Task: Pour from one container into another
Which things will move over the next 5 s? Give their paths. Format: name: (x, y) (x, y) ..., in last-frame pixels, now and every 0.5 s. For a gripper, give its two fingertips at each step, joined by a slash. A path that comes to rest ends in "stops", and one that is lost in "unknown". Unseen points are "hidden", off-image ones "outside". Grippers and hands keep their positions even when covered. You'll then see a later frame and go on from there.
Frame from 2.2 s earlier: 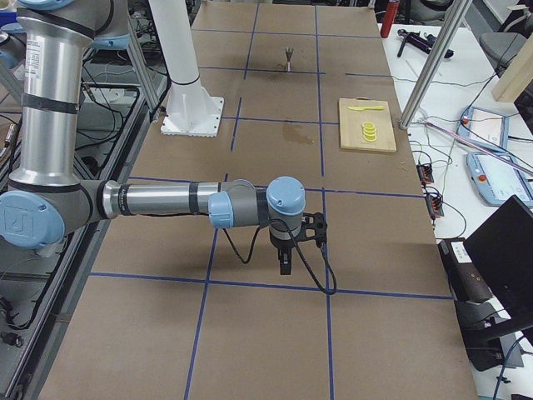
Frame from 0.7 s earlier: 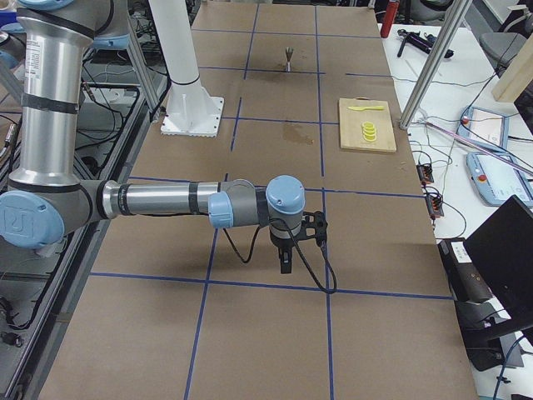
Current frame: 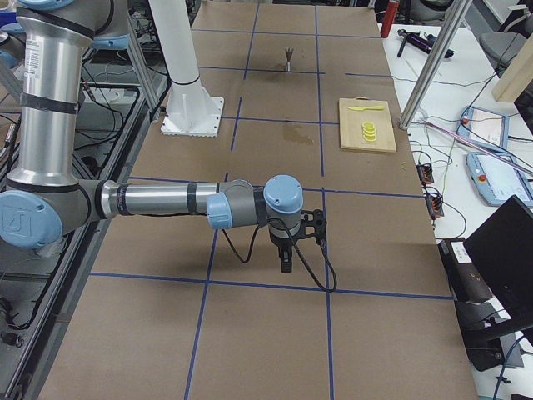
robot's left gripper: outside/(295, 0) (305, 3)/(301, 9) (305, 18)/(301, 22) (298, 38)/(293, 43) (292, 40)/(291, 46) (285, 41)/(284, 49) (281, 45)/(280, 53) (279, 52)/(278, 61) (280, 55)/(279, 64) (281, 60)/(279, 69) (284, 59)/(283, 68)
robot's right gripper: (284, 239)/(286, 267) (284, 240)/(286, 268) (285, 240)/(287, 268) (289, 239)/(292, 267) stops

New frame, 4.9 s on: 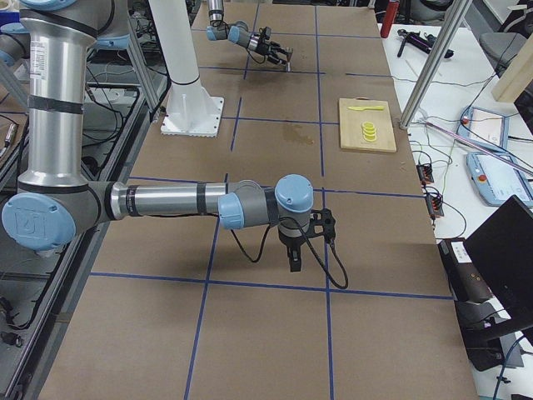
robot's left gripper: (284, 59)/(283, 68) (286, 60)/(285, 69) (287, 62)/(287, 69) (287, 64)/(287, 69) (288, 65)/(287, 67) (289, 63)/(289, 65) (292, 67)/(291, 69) (295, 67)/(294, 69) stops
robot's right gripper: (291, 239)/(294, 267) (291, 238)/(295, 265) (292, 237)/(295, 265) (292, 237)/(296, 265) (292, 237)/(296, 264) (294, 234)/(299, 261) (294, 208)/(297, 234) (286, 176)/(286, 199) (272, 173)/(274, 193) stops

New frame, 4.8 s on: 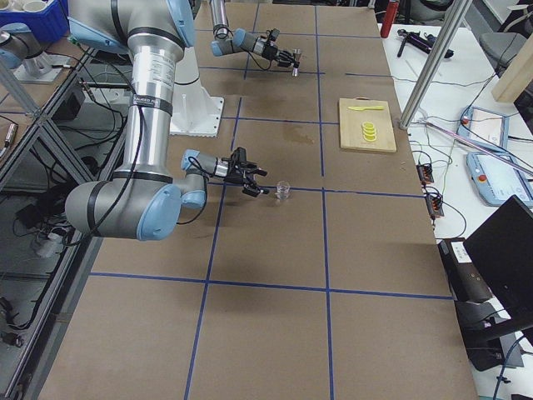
small clear glass cup: (282, 190) (282, 190) (282, 190) (282, 190) (282, 190) (282, 190) (282, 190) (282, 190) (282, 190) (282, 190) (288, 167)
robot's right gripper: (267, 176)/(269, 192) (270, 177)/(271, 193) (272, 180)/(273, 197) (277, 180)/(278, 197) (282, 179)/(283, 196) (283, 183)/(284, 199) (284, 186)/(285, 201) (284, 187)/(285, 201) (285, 185)/(287, 199) (287, 189)/(288, 198) (292, 172)/(294, 181)

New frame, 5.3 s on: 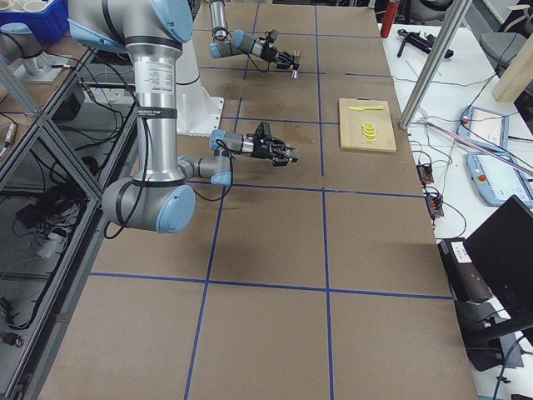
metal jigger: (296, 65) (294, 72) (294, 80) (294, 88) (292, 93) (291, 96) stops
small clear glass cup: (291, 152) (293, 132) (294, 110) (295, 86) (296, 83) stops
robot's left gripper: (295, 71)/(294, 73) (294, 83)/(293, 85) (294, 92)/(292, 95) (294, 98)/(293, 100) (292, 103)/(290, 105) stops
robot's right gripper: (295, 153)/(297, 162) (298, 119)/(300, 125) (297, 95)/(300, 101) (297, 87)/(300, 92) (299, 85)/(303, 88) (303, 85)/(306, 87) (302, 85)/(306, 85) (301, 86)/(306, 86) stops

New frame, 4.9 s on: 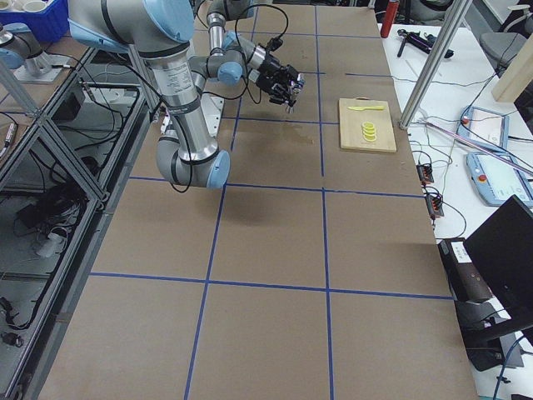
metal jigger: (291, 98) (291, 98) (291, 98) (291, 98) (291, 98) (291, 98) (292, 97) (293, 93) (294, 89) (295, 78) (295, 66)
small clear glass cup: (298, 82) (298, 82) (297, 83) (297, 83) (297, 83) (297, 83) (297, 83) (297, 83) (297, 83) (294, 104) (291, 126)
robot's left gripper: (292, 107)/(290, 110) (292, 107)/(290, 110) (292, 107)/(290, 109) (292, 106)/(290, 109) (292, 106)/(290, 109) (292, 106)/(290, 109) (292, 106)/(290, 109) (292, 104)/(290, 107) (295, 94)/(293, 96) (296, 80)/(294, 83) (296, 73)/(294, 75)
robot's right gripper: (298, 88)/(304, 85) (298, 88)/(304, 85) (298, 90)/(305, 85) (298, 90)/(305, 85) (299, 89)/(305, 83) (299, 89)/(305, 83) (299, 88)/(306, 82) (300, 85)/(305, 83) (299, 87)/(302, 92) (296, 106)/(298, 112) (294, 129)/(295, 136)

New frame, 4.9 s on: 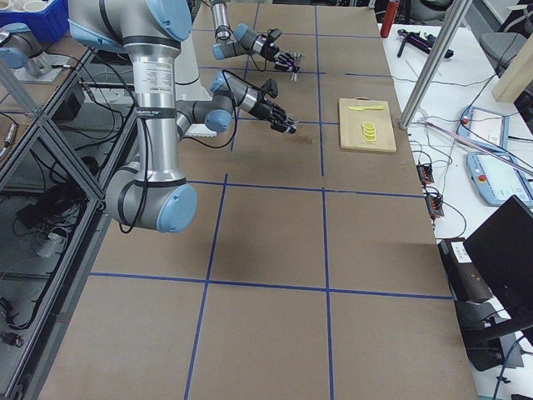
metal jigger: (296, 68) (293, 59) (291, 52) (291, 51) (290, 52) (290, 54) (288, 55) stops
small clear glass cup: (291, 123) (290, 138) (288, 148) (288, 148) (288, 147) (289, 146) (289, 145) stops
robot's left gripper: (296, 74)/(294, 76) (293, 66)/(292, 68) (289, 58)/(289, 60) (289, 58)/(289, 60) (290, 58)/(289, 60) (289, 61)/(288, 62) (286, 64)/(286, 65) stops
robot's right gripper: (294, 124)/(295, 131) (293, 144)/(294, 152) (293, 149)/(294, 157) (293, 149)/(294, 157) (293, 148)/(294, 156) (293, 147)/(294, 155) stops

